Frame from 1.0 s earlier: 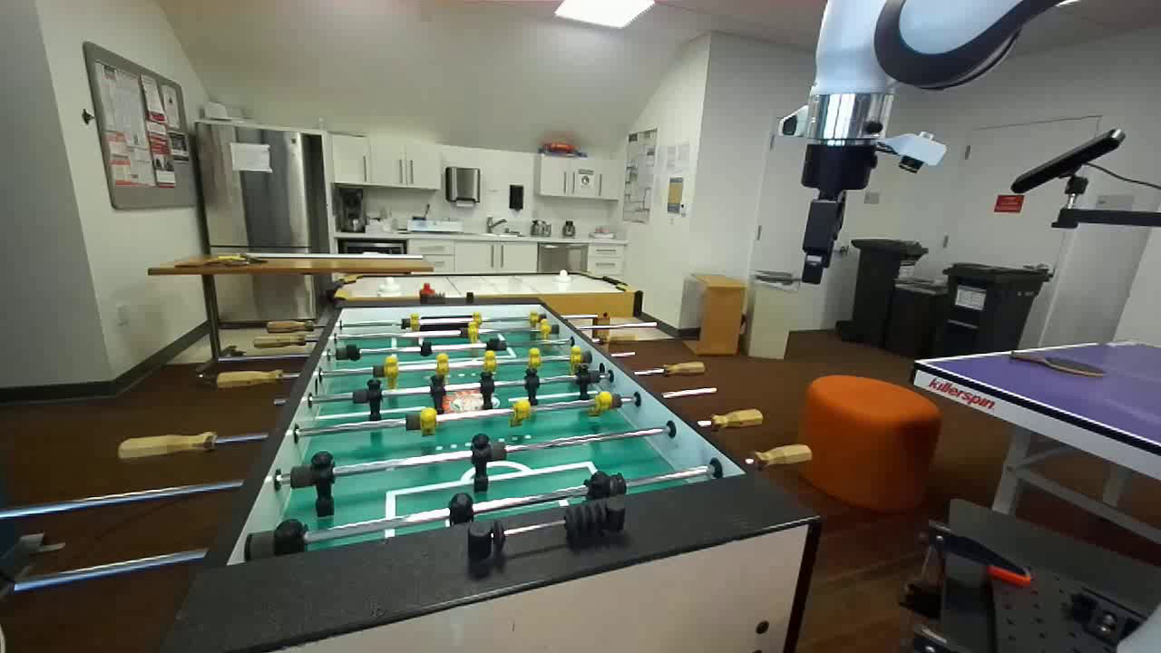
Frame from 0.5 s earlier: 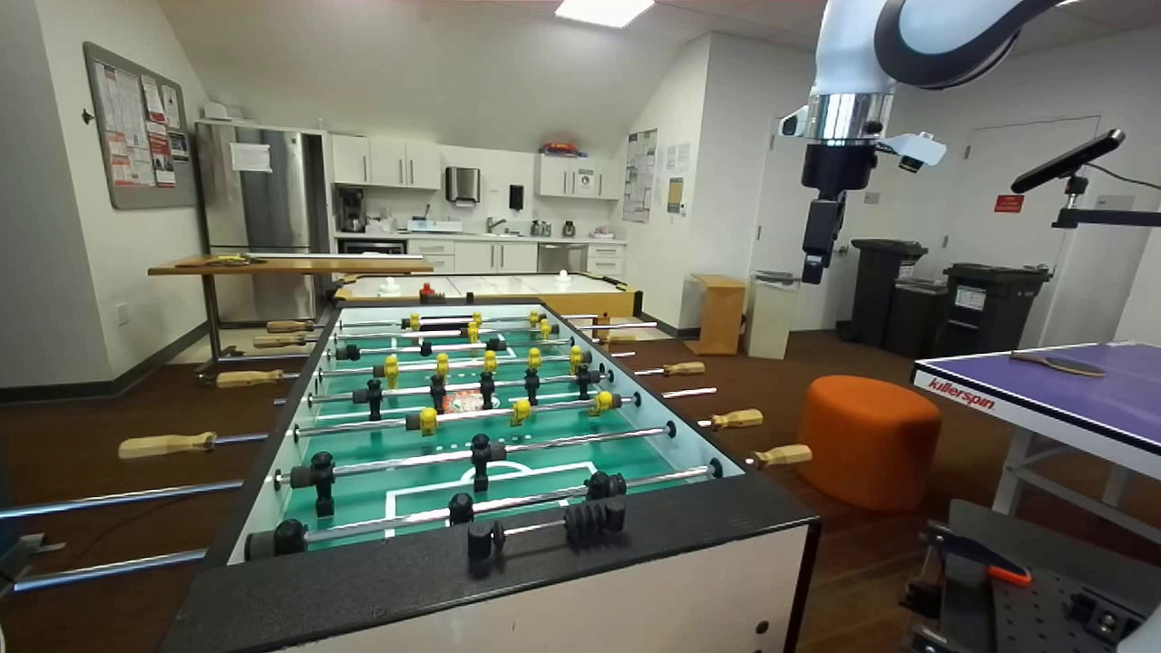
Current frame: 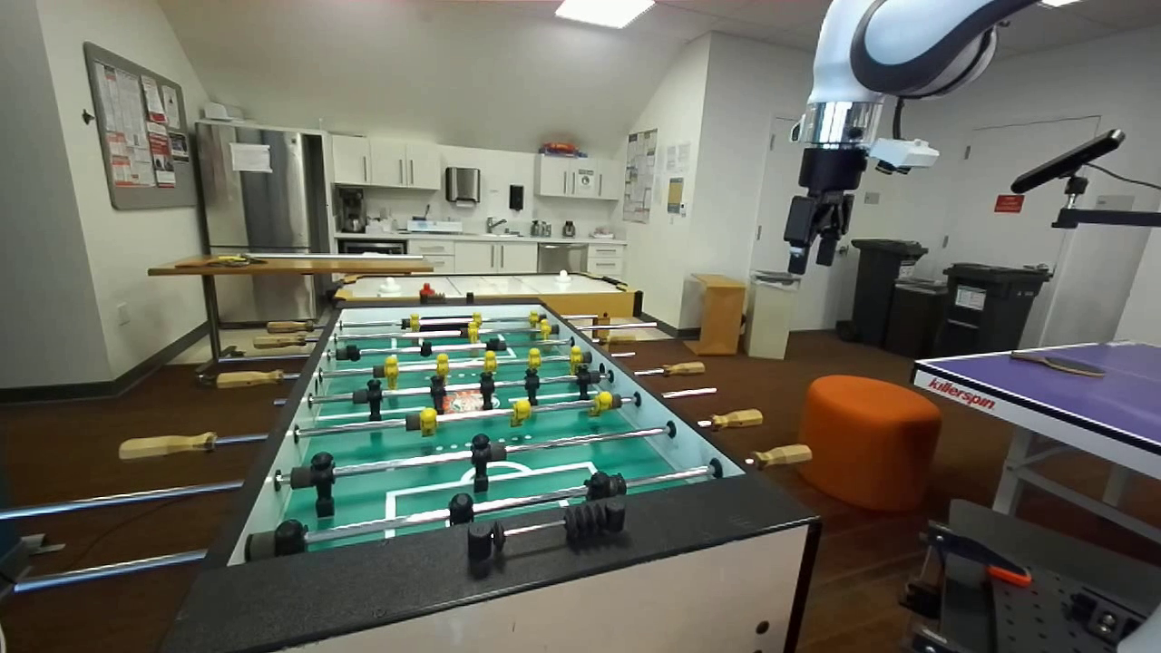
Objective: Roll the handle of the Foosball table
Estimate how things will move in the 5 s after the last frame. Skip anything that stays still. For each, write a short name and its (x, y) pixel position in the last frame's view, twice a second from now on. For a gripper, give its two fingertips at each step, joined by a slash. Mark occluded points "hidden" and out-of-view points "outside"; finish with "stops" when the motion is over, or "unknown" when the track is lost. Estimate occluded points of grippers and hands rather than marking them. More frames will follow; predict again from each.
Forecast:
gripper: (820, 264)/(796, 273) (810, 297)/(770, 298) (805, 329)/(760, 327) (800, 331)/(753, 322) (793, 366)/(750, 346) (792, 397)/(753, 374) (783, 398)/(747, 372) (772, 414)/(742, 385) (769, 434)/(741, 405) (750, 435)/(734, 417) (746, 431)/(734, 418)

